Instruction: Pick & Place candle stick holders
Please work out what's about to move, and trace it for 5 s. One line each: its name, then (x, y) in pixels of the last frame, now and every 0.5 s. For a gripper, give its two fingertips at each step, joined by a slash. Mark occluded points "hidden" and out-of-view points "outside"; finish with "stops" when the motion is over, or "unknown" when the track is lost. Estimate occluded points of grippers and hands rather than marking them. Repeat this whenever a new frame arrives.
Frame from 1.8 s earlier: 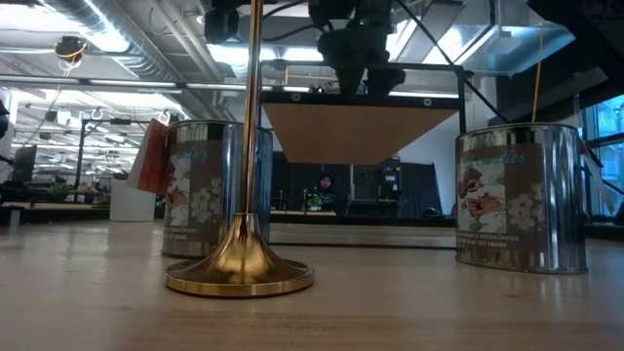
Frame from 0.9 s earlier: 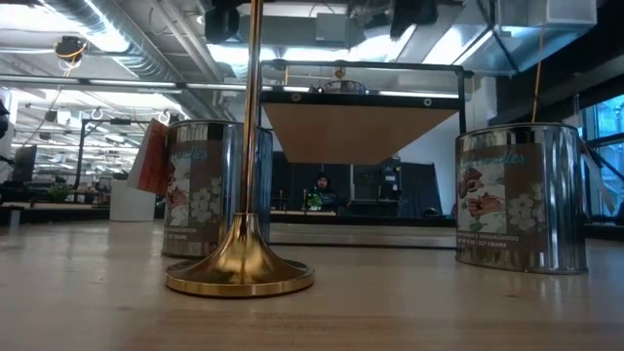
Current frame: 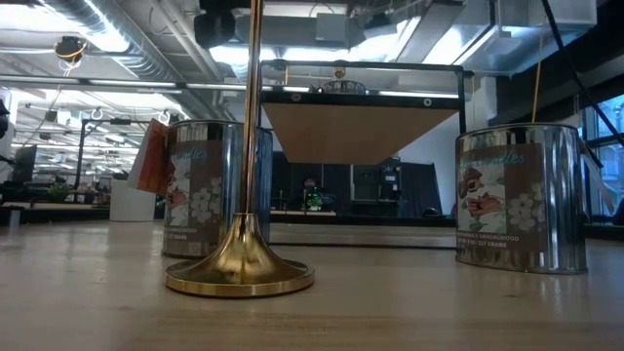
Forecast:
robot's left gripper: (261, 4)/outside outside (330, 25)/(333, 17) (313, 60)/(317, 53) (304, 66)/(304, 66) (307, 97)/(307, 97) (302, 102)/(302, 102) (315, 97)/(315, 97) (318, 104)/(318, 104) (319, 114)/(319, 114) (319, 112)/(319, 112)
robot's right gripper: outside outside outside (439, 4)/(438, 8) (385, 66)/(385, 66) (377, 84)/(377, 84) (376, 95)/(376, 95) (375, 102)/(375, 102) (361, 97)/(361, 97) (365, 105)/(365, 105) (362, 116)/(362, 116)

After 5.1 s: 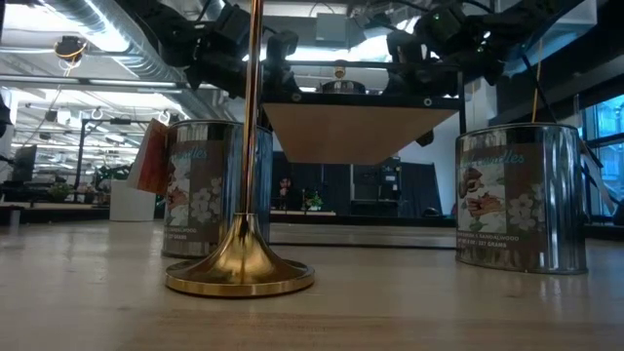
robot's left gripper: (319, 112)/(319, 112) (318, 113)/(319, 113) (316, 115)/(316, 114) (327, 108)/(327, 108) (314, 110)/(314, 109) (313, 110)/(313, 110) (309, 117)/(309, 117) (309, 117)/(309, 116) (309, 117)/(309, 116) (309, 117)/(309, 117) (301, 123)/(301, 123)
robot's right gripper: (361, 118)/(361, 118) (360, 118)/(360, 118) (360, 119)/(360, 119) (360, 119)/(360, 119) (363, 126)/(363, 126) (366, 131)/(366, 131) (377, 133)/(377, 133) (371, 123)/(371, 123) (368, 118)/(368, 118) stops

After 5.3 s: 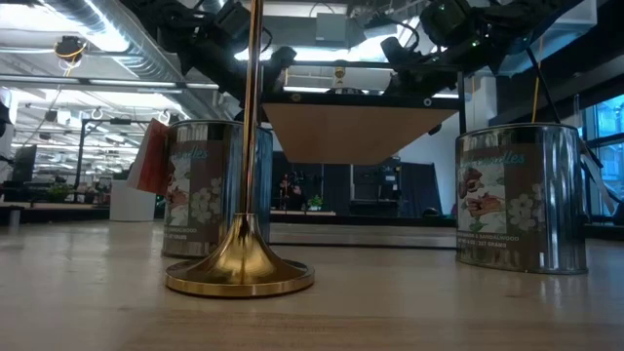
robot's left gripper: (298, 125)/(298, 125) (306, 108)/(306, 108) (312, 102)/(312, 101) (313, 101)/(313, 101) (301, 108)/(301, 107) (314, 110)/(314, 110) (317, 112)/(318, 112) (305, 104)/(305, 104) (299, 34)/(299, 34) outside outside
robot's right gripper: (367, 114)/(367, 114) (364, 108)/(364, 108) (360, 112)/(360, 112) (359, 110)/(359, 110) (374, 120)/(374, 120) (373, 120)/(373, 120) (373, 120)/(373, 120) (373, 116)/(373, 116) (402, 39)/(402, 40) outside outside

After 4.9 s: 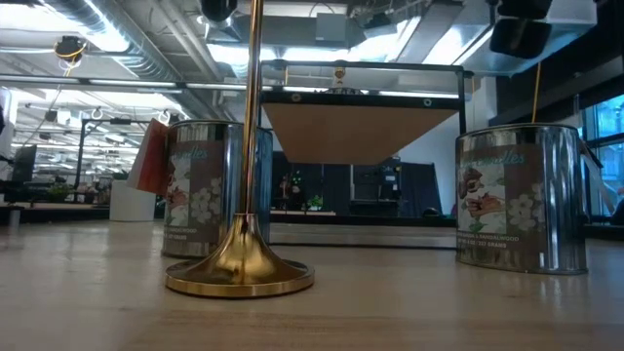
robot's left gripper: outside outside outside outside (197, 27)/(197, 27) (153, 25)/(153, 25) (172, 25)/(172, 25) (158, 7)/(158, 7) outside stops
robot's right gripper: outside outside outside outside outside outside outside outside outside/(292, 40) outside/(269, 66) (202, 33)/(251, 106)

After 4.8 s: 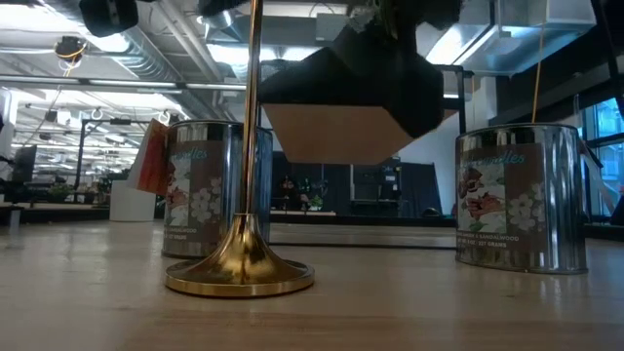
tall gold candlestick holder: (248, 151) (241, 147) (258, 116) (311, 45) hidden hidden (402, 14) (394, 31) (387, 46) (371, 50) (358, 52)
robot's left gripper: outside outside outside outside outside outside (263, 7)/(263, 7) (290, 21)/(290, 21) (296, 34)/(296, 34) stops
robot's right gripper: (207, 13)/(257, 94) (210, 64)/(242, 107) (216, 82)/(219, 87) outside outside outside outside outside (371, 27)/(370, 28) (357, 40)/(357, 41) (341, 50)/(340, 51)

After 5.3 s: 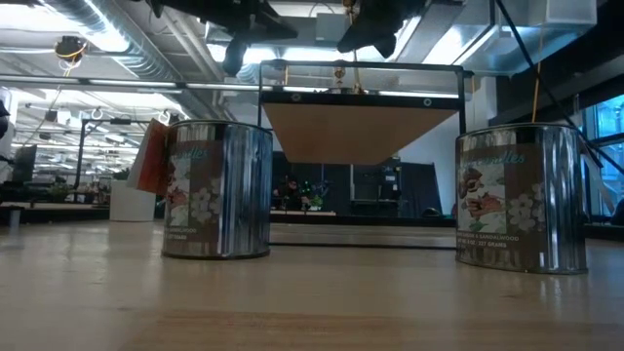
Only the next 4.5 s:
tall gold candlestick holder: (355, 53) (357, 52) (354, 55) (352, 56) (352, 58) (348, 63) stops
robot's left gripper: (296, 34)/(296, 34) (295, 30)/(295, 30) (296, 24)/(296, 24) stops
robot's right gripper: (339, 50)/(339, 51) (343, 52)/(344, 53) (339, 64)/(340, 65) (338, 61)/(339, 62) (342, 67)/(343, 68) (336, 79)/(337, 79) (336, 78)/(337, 79) (332, 76)/(338, 79) (324, 70)/(337, 80) (324, 64)/(348, 81)

